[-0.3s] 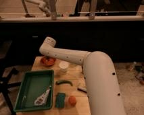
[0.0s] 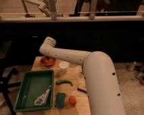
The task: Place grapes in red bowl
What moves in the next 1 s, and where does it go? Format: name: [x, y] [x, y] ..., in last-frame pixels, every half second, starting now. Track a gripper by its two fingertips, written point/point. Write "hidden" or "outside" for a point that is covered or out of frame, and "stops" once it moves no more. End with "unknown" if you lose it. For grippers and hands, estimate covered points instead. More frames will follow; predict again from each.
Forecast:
dark grapes: [49, 57] [50, 57] [51, 60]
robot's right gripper: [45, 54]/[45, 48] [45, 58]/[46, 44] [45, 58]/[46, 44]

